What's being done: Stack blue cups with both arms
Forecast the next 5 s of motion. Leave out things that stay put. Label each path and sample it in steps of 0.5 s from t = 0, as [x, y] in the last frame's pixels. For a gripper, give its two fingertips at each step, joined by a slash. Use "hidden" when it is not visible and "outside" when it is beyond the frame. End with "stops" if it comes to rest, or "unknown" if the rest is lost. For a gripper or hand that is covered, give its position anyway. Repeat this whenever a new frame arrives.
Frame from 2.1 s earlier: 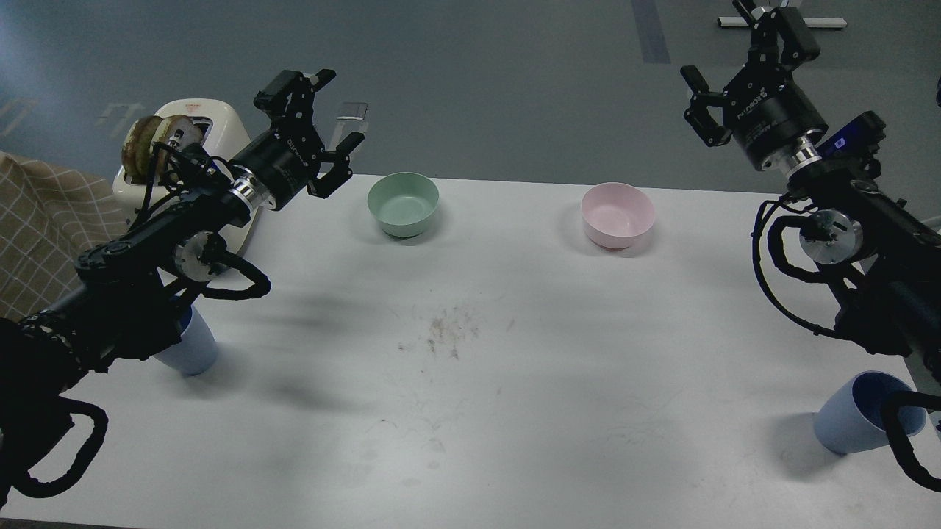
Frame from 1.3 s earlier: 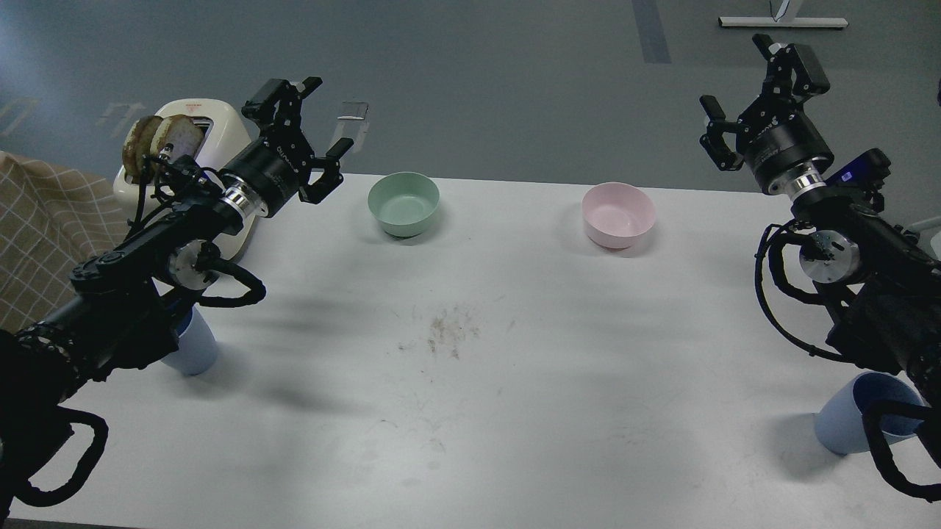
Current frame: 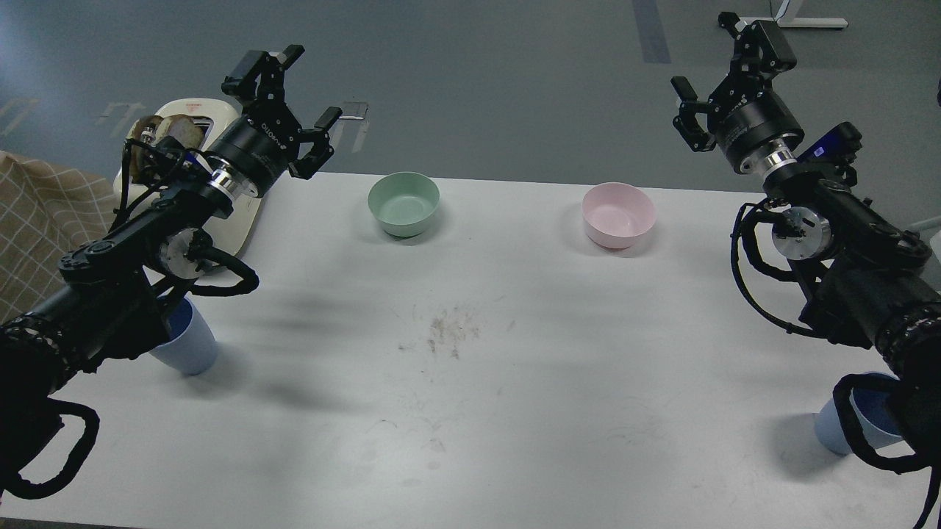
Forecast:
blue cup: [176, 334] [176, 334] [176, 334] [176, 334] [176, 334] [177, 334] [178, 334] [178, 334] [307, 300] [456, 278] [487, 311]
robot's left gripper: [302, 48]/[339, 106] [300, 32]/[339, 91] [304, 7]/[325, 71] [228, 115]/[193, 122] [136, 300]/[83, 277] [166, 317]/[119, 302] [163, 320]/[163, 320] [157, 318]/[157, 318] [262, 220]/[262, 220] [469, 256]/[469, 256] [522, 284]/[522, 284]
robot's right gripper: [729, 14]/[680, 73] [720, 12]/[672, 71] [719, 8]/[671, 68] [720, 3]/[672, 63] outside/[669, 59] outside/[671, 59] outside/[679, 61] [727, 2]/[678, 63] outside outside outside

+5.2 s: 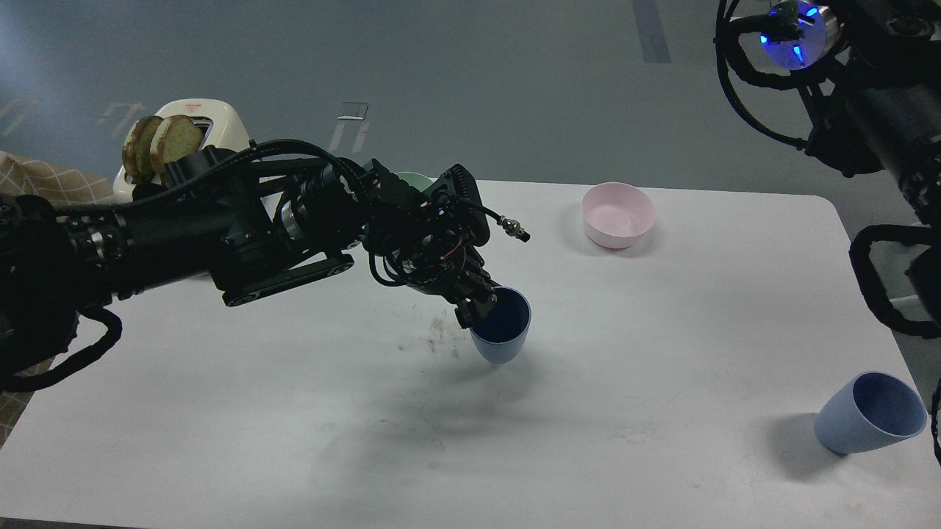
blue cup: [868, 413] [868, 413] [868, 413] [868, 413] [868, 413] [868, 413] [868, 413] [867, 413] [865, 415] [860, 407] [803, 304]
robot's left gripper: [504, 302]/[504, 302] [495, 315]/[488, 290] [494, 297]/[475, 247] [457, 53]/[418, 57] outside/[401, 28] outside/[441, 60] [444, 17]/[439, 77] [442, 14]/[438, 74] stops
robot's right gripper: outside outside outside outside [898, 114]/[938, 135] outside outside [912, 397]/outside [883, 408]/[911, 409] [889, 414]/[889, 414] [858, 310]/[858, 310]

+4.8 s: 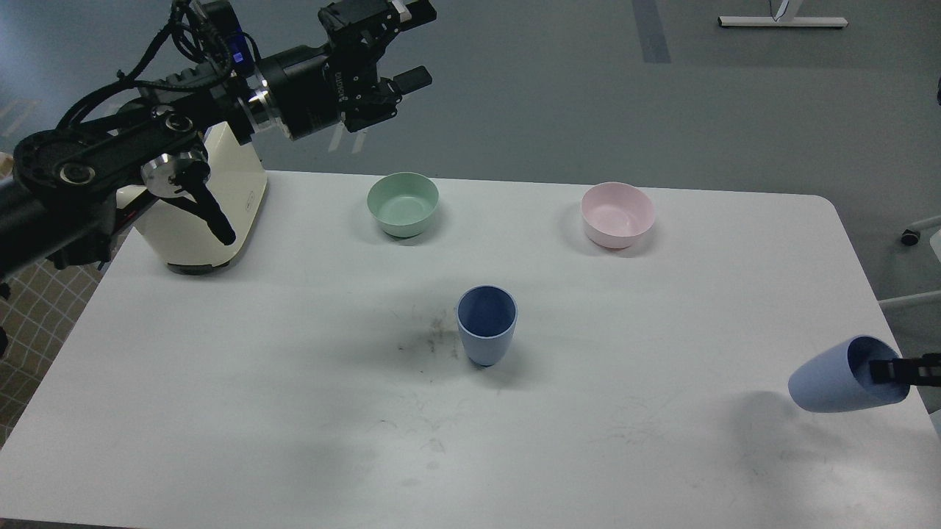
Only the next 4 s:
blue cup: [848, 375] [730, 187] [567, 229] [498, 272] [503, 284] [501, 300] [492, 298] stops
robot's left gripper: [435, 12]/[432, 74] [426, 8]/[424, 70] [417, 5]/[415, 67] [407, 3]/[405, 64] [400, 1]/[399, 62] outside/[397, 61] outside/[397, 61] outside/[375, 58] [304, 34]/[328, 93]
robot's right gripper: [876, 378]/[876, 378] [759, 181]/[759, 181] [576, 215]/[576, 215] [503, 257]/[503, 257] [512, 263]/[512, 263] [506, 276]/[520, 254] [482, 197]/[528, 162] outside outside/[701, 37]

